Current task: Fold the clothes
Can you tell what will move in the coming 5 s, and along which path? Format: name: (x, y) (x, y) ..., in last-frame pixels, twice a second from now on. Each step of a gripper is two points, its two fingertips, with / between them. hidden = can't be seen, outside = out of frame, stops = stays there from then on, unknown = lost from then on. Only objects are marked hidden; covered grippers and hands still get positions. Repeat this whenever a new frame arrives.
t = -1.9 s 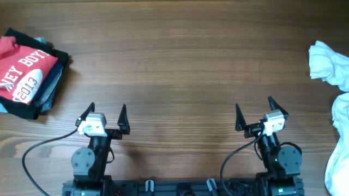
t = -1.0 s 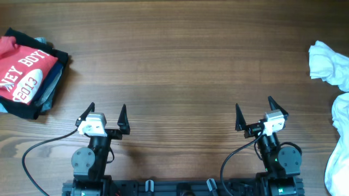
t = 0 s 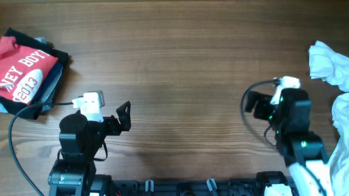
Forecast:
white t-shirt: (339, 113) (339, 113) (339, 113) (333, 111) (297, 101) (262, 91) (248, 87) (248, 87) (248, 87) (215, 80) (185, 73)
robot's left gripper: (101, 103)/(128, 103) (104, 104)/(131, 104) (106, 104)/(132, 104) (107, 104)/(131, 104) (106, 104)/(132, 104) (128, 100)/(150, 101) (184, 106)/(200, 110) (185, 99)/(196, 102) (193, 102)/(193, 102) (142, 58)/(142, 58) (96, 39)/(122, 36)
robot's right gripper: (255, 91)/(282, 99) (334, 127)/(346, 149) (343, 126)/outside (325, 107)/(325, 107) (198, 68)/(213, 66) (263, 84)/(291, 93) (263, 85)/(291, 94) (263, 85)/(291, 95) (263, 85)/(290, 95) (263, 86)/(290, 96) (262, 90)/(290, 100)

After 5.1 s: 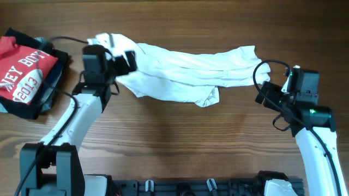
white t-shirt: (180, 72) (174, 71) (171, 72) (149, 96) (146, 99) (146, 99) (183, 79) (175, 84) (174, 85) (174, 83) (168, 77)
robot's left gripper: (115, 62)/(139, 57) (183, 104)/(202, 95) (187, 92)/(190, 90) (134, 106)/(134, 106) (134, 108)/(135, 108) (134, 108)/(134, 108) (133, 110)/(133, 110) (133, 109)/(133, 109) (133, 109)/(133, 109) (134, 107)/(134, 107) (133, 104)/(133, 104)
robot's right gripper: (262, 90)/(290, 100) (262, 90)/(290, 100) (262, 90)/(289, 100) (241, 97)/(263, 102) (195, 118)/(213, 114) (201, 116)/(203, 116) (293, 53)/(312, 64) (230, 106)/(248, 111) (243, 110)/(243, 110) (250, 54)/(250, 54) (240, 77)/(253, 79)

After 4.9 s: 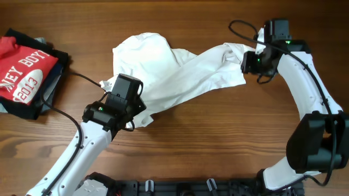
white t-shirt: (168, 77) (168, 77) (170, 79) (178, 83) (187, 88) (193, 93) (193, 95) stops
robot's left gripper: (133, 104)/(133, 104) (133, 104)/(133, 104) (133, 104)/(133, 104) (134, 103)/(134, 103) (163, 116)/(173, 112) (137, 122)/(153, 117) (160, 136)/(160, 136) (170, 150)/(175, 149) (141, 136)/(150, 132) (154, 116)/(162, 112) (147, 113)/(158, 108)
robot's right gripper: (243, 69)/(256, 70) (236, 79)/(248, 80) (237, 81)/(237, 81) (272, 98)/(272, 98) (299, 111)/(299, 111) stops

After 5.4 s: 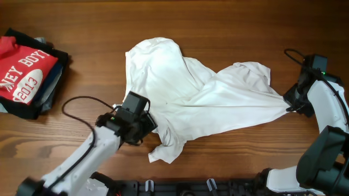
white t-shirt: (192, 97) (192, 97) (192, 97) (192, 97) (191, 97) (178, 90) (194, 91) (198, 85) (198, 37) (198, 41) (195, 76)
robot's left gripper: (143, 133)/(155, 124) (154, 128)/(157, 126) (151, 134)/(157, 129) (147, 132)/(152, 126) (151, 127)/(151, 127) (96, 100)/(96, 100) (74, 68)/(74, 68) (79, 40)/(79, 40) outside (97, 52)/(97, 52) (97, 121)/(97, 121)
robot's right gripper: (299, 108)/(299, 108) (298, 108)/(298, 108) (298, 108)/(298, 108) (298, 108)/(298, 108) (297, 108)/(297, 108) (300, 89)/(300, 89) outside (325, 49)/(326, 49) outside (319, 51)/(319, 51) (301, 116)/(301, 116)

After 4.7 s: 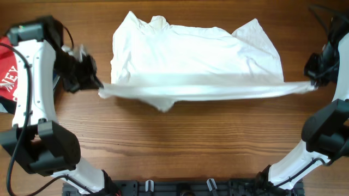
white t-shirt: (197, 63) (194, 84) (191, 79) (191, 78) (190, 77) stops
robot's left gripper: (103, 88)/(103, 88) (88, 123)/(88, 123) (89, 106)/(89, 106) (100, 91)/(100, 90) (100, 84)/(100, 84) (100, 91)/(109, 82) (149, 102)/(161, 100) (156, 102)/(164, 102) (157, 95)/(157, 95) (157, 72)/(157, 72) (144, 88)/(154, 88)
robot's right gripper: (313, 87)/(313, 87) (308, 118)/(309, 118) (296, 96)/(296, 96) (293, 93)/(294, 93) (287, 85)/(287, 85) (280, 90)/(280, 90) (276, 89)/(277, 89) (276, 89)/(276, 89) (276, 89)/(276, 90) (276, 89)/(276, 90) (277, 85)/(277, 85)

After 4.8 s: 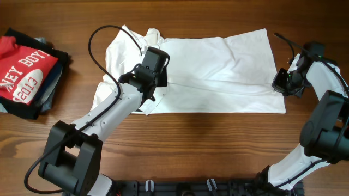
robot's left gripper: (150, 72)/(160, 72) (143, 95)/(152, 95) (138, 97)/(141, 96) (139, 97)/(139, 97) (138, 97)/(139, 97) (138, 97)/(140, 97) (138, 97)/(140, 97) (138, 97)/(140, 97) (139, 95)/(140, 95) (132, 93)/(133, 93) (129, 91)/(129, 91)
robot's right gripper: (276, 89)/(276, 89) (276, 76)/(276, 76) (282, 82)/(287, 85) (270, 83)/(271, 83) (272, 72)/(274, 73) (269, 87)/(272, 89) (273, 66)/(278, 69) (268, 76)/(274, 80) (270, 76)/(270, 76) (273, 72)/(273, 72) (278, 76)/(278, 76)

